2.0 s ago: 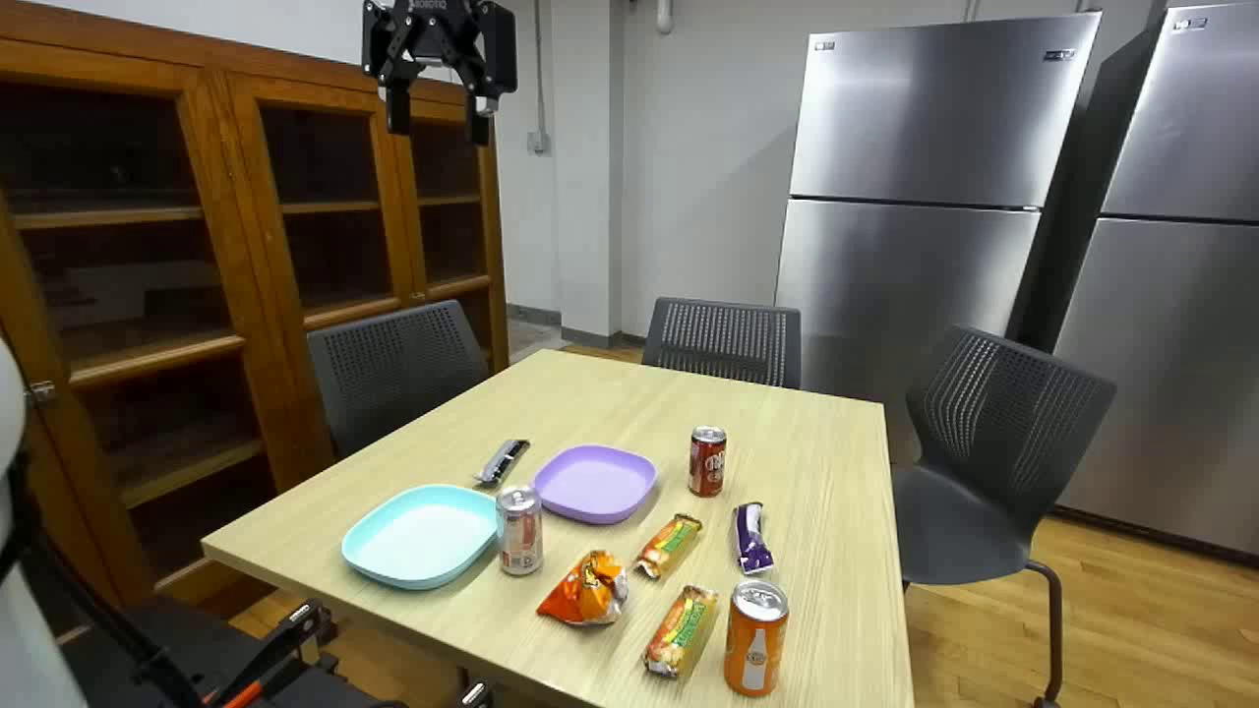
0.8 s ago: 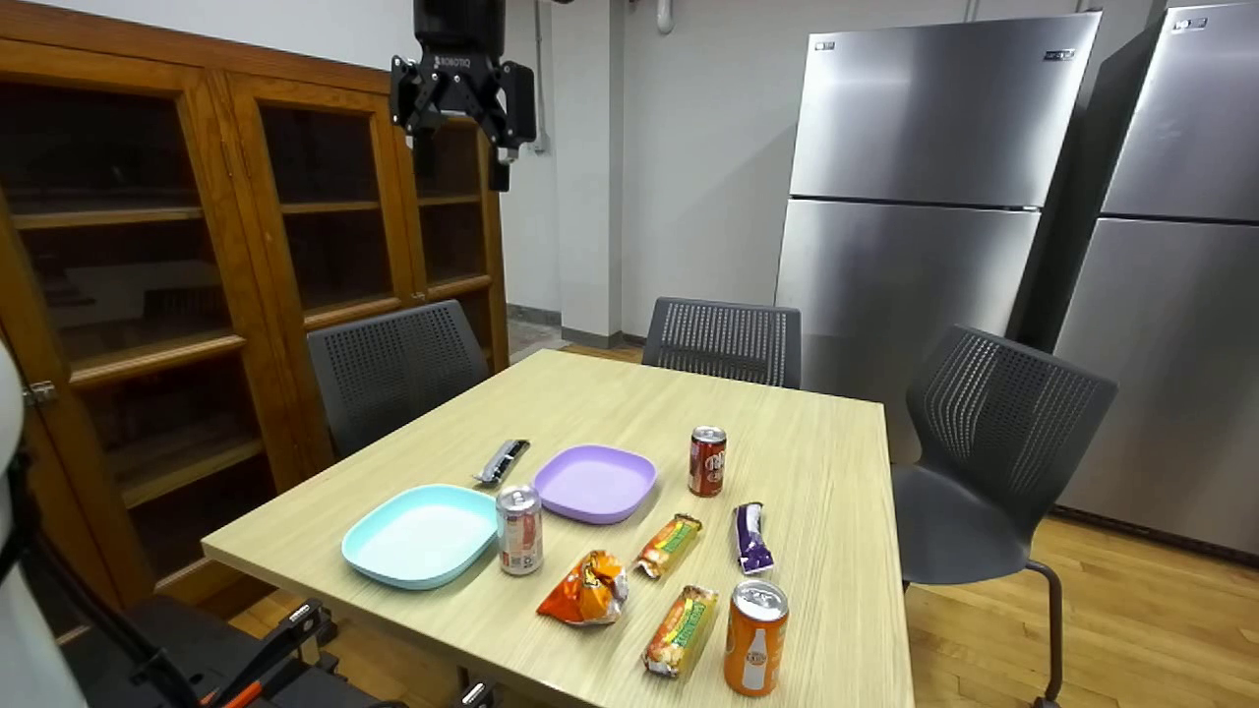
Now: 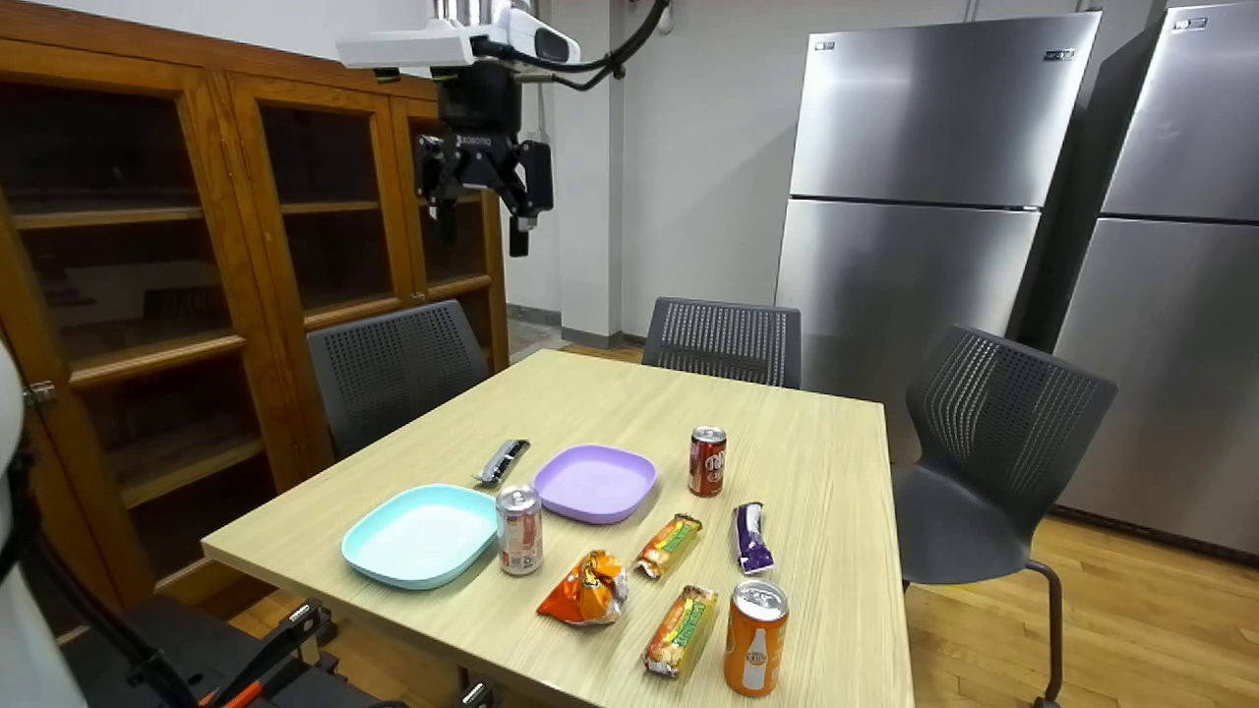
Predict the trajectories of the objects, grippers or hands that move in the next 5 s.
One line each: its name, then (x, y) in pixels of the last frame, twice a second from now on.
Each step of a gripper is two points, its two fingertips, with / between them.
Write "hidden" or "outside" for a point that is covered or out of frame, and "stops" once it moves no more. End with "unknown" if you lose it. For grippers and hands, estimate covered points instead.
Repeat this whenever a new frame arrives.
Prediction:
gripper: (521, 256)/(452, 247) (530, 293)/(463, 282) (536, 331)/(472, 319) (539, 357)/(479, 343) (539, 386)/(482, 370) (536, 422)/(482, 404) (537, 454)/(484, 434) (535, 486)/(486, 463) (530, 511)/(485, 487) (535, 520)/(492, 497) (533, 519)/(505, 504)

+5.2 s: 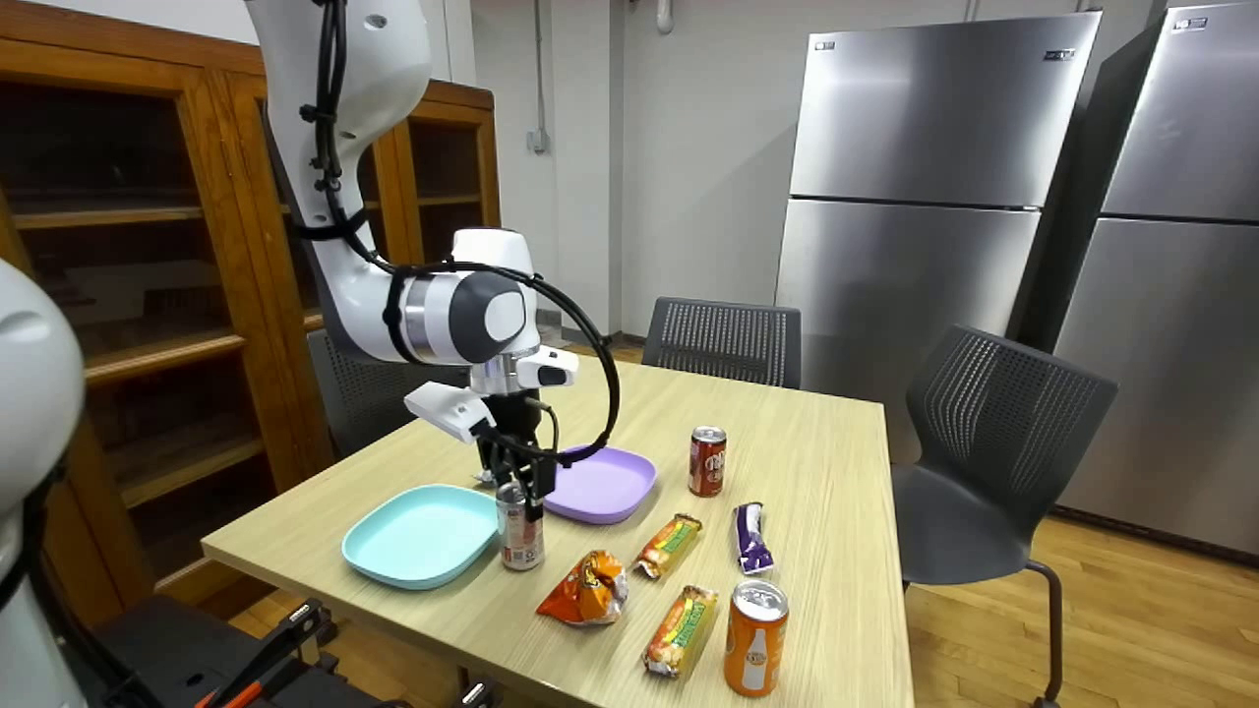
silver soda can: (521, 527) (525, 506) (549, 462) (562, 434) (571, 433) (579, 437) (583, 441) stops
gripper: (535, 517)/(507, 503) (540, 496)/(513, 482) (562, 454)/(537, 439) (575, 426)/(552, 411) (584, 426)/(563, 412) (591, 433)/(571, 420) (594, 434)/(575, 422) (602, 416)/(574, 399) (624, 377)/(595, 359) (641, 365)/(613, 346) (642, 369)/(613, 349)

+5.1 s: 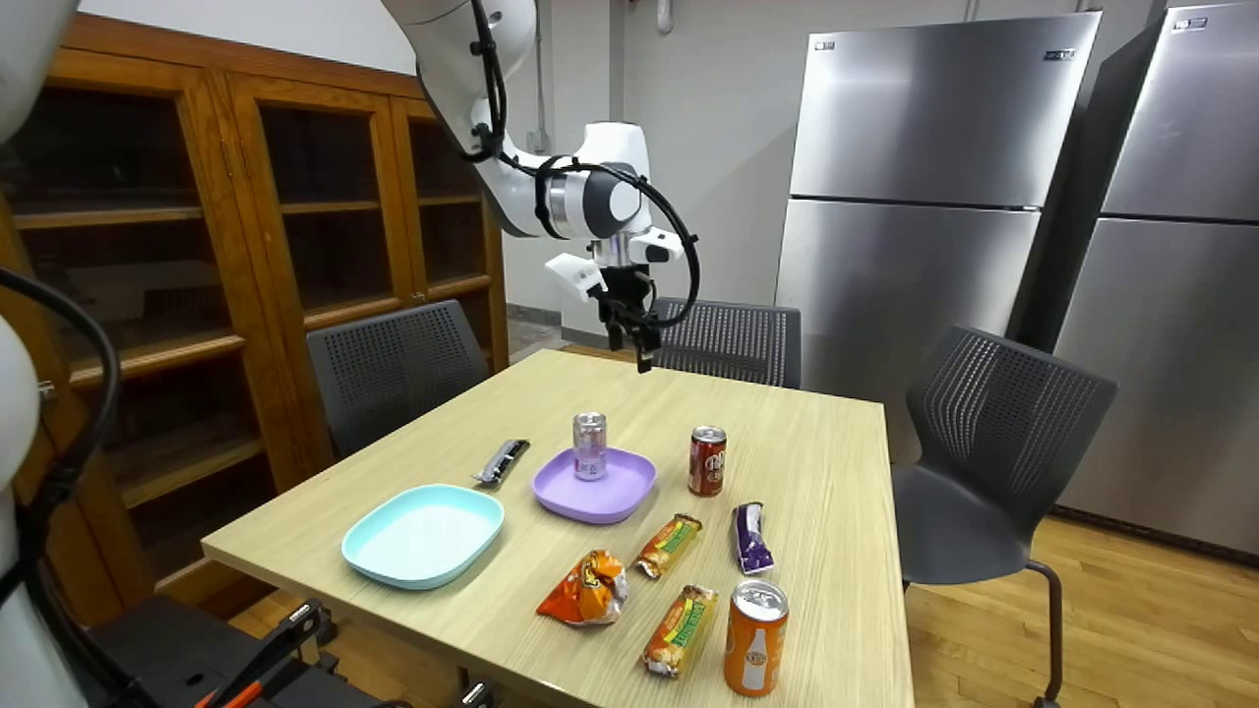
dark red soda can: (706, 460) (706, 460) (706, 460) (706, 460) (706, 460) (706, 460) (704, 458) (704, 455) (697, 435) (671, 428) (643, 432)
gripper: (646, 371)/(618, 351) (674, 381)/(645, 362) (696, 397)/(667, 378) (716, 425)/(689, 406) (723, 443)/(697, 423) (723, 451)/(699, 432) (720, 453)/(704, 440) (721, 448)/(704, 435) (715, 428)/(699, 416) (686, 419)/(670, 407) (656, 424)/(641, 412)

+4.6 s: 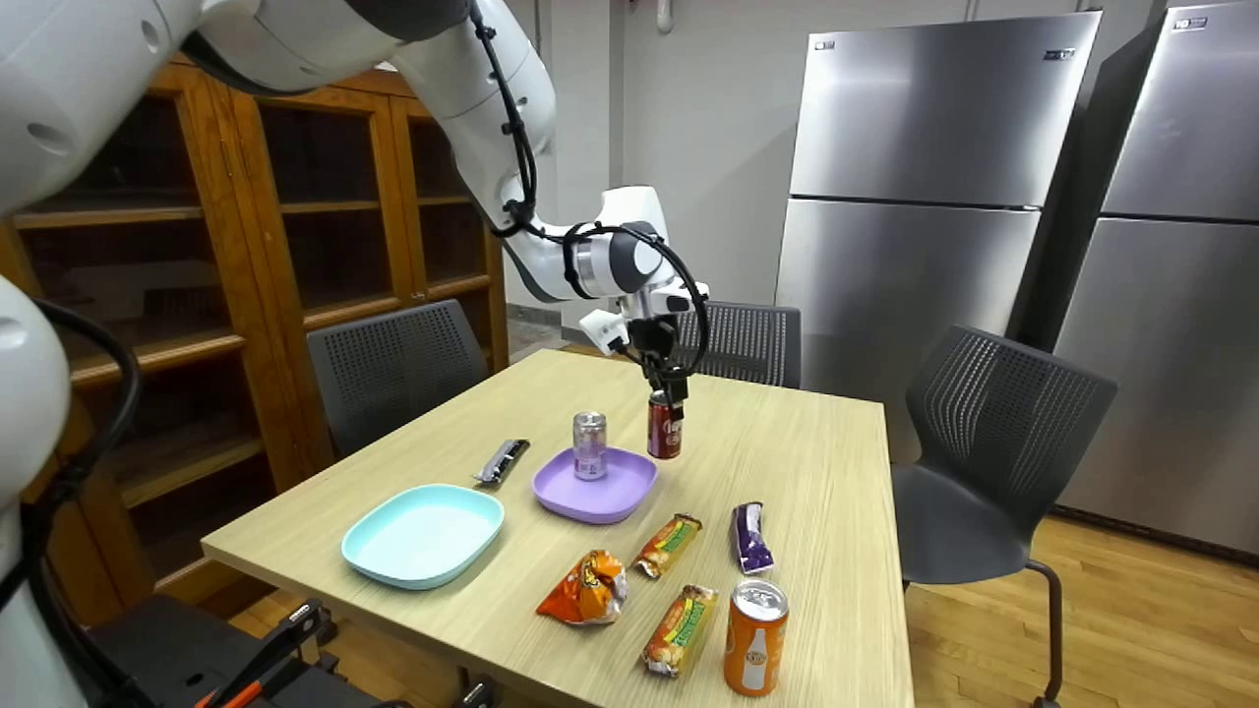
dark red soda can: (665, 427) (639, 433) (629, 445) (623, 453) (622, 459) stops
gripper: (679, 419)/(663, 407) (652, 427)/(637, 414) (643, 438)/(628, 426) (637, 445)/(623, 433) (636, 450)/(622, 437) (641, 444)/(620, 427) (647, 429)/(625, 411) (676, 407)/(655, 388) (720, 407)/(694, 388) (756, 422)/(725, 401) (752, 421)/(721, 401)

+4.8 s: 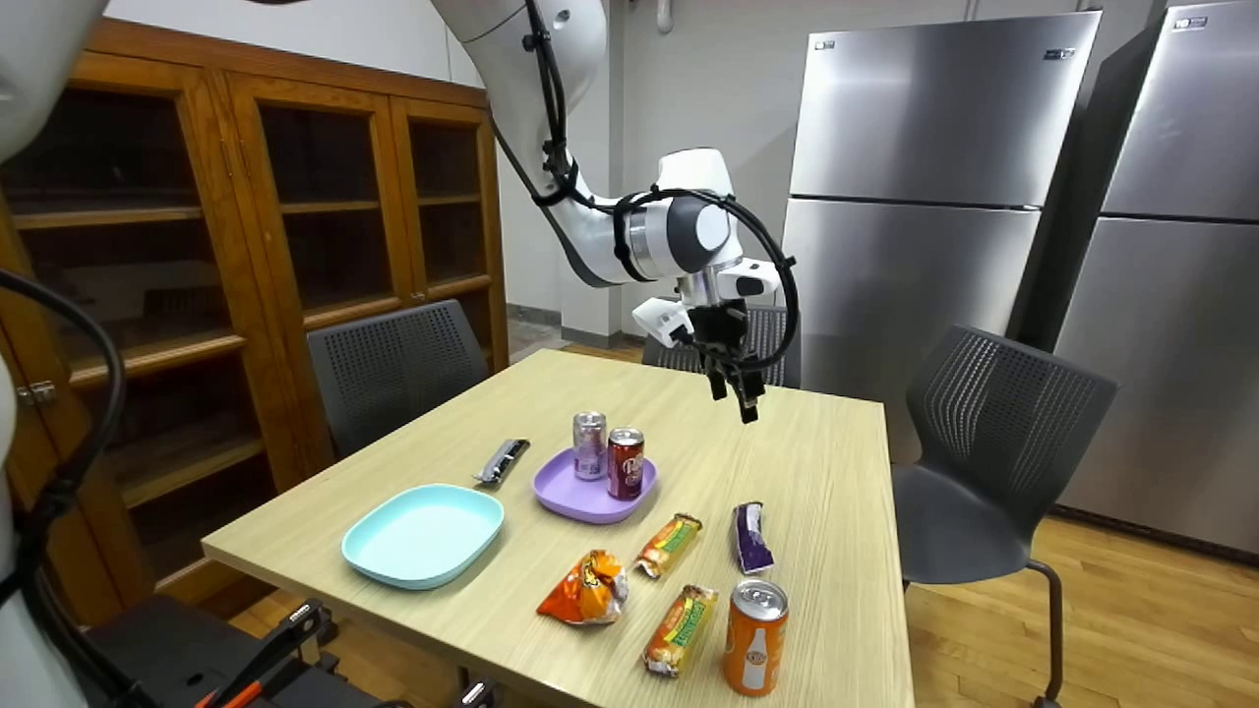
gripper: (752, 421)/(721, 401) (752, 426)/(721, 406) (756, 448)/(725, 425) (760, 462)/(729, 436) (783, 475)/(743, 445) (798, 493)/(750, 459) (795, 519)/(746, 480) (794, 520)/(746, 481) (803, 534)/(754, 492) (806, 578)/(757, 529) (798, 616)/(752, 561)

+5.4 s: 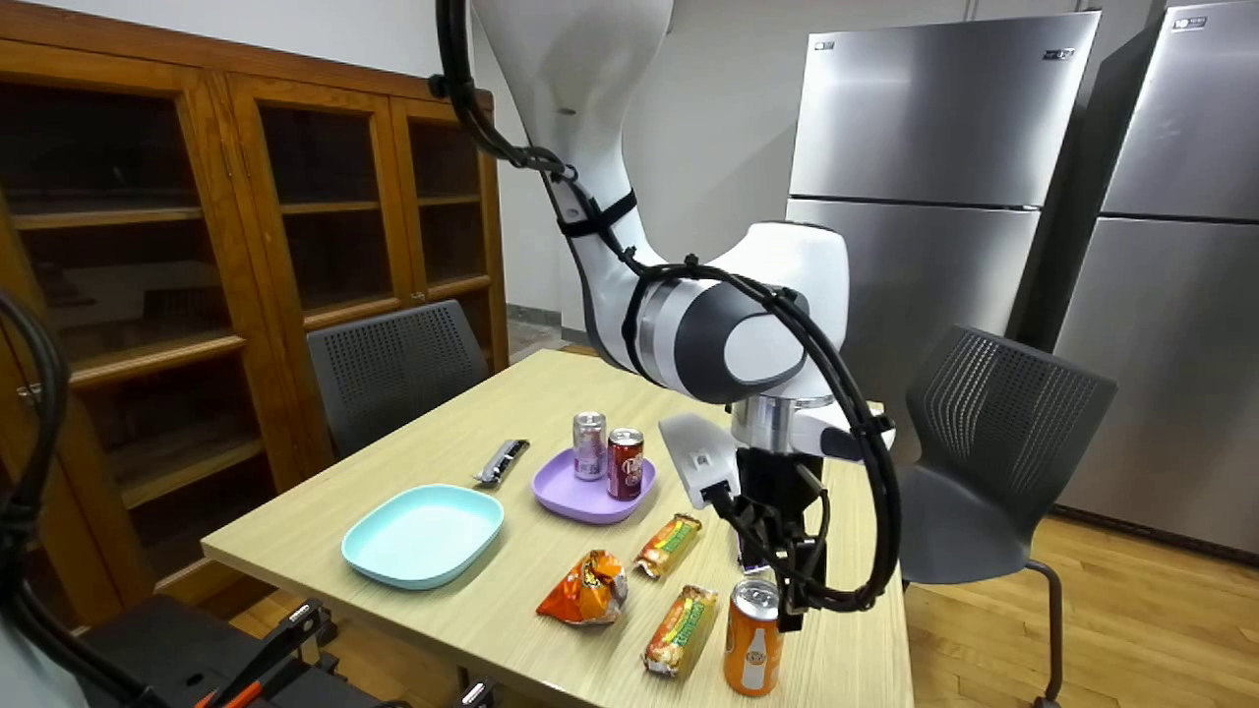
orange soda can: (755, 637) (755, 637) (757, 641) (743, 622) (720, 586) (696, 551) (661, 524) (620, 503) (586, 484) (572, 473) (572, 468)
gripper: (791, 630)/(751, 570) (778, 646)/(744, 583) (776, 653)/(751, 603) (779, 643)/(755, 600) (778, 597)/(747, 558) (731, 554)/(694, 522) (687, 521)/(646, 496) (644, 496)/(603, 478) (608, 477)/(568, 463) (595, 463)/(555, 453) (596, 455)/(558, 449)

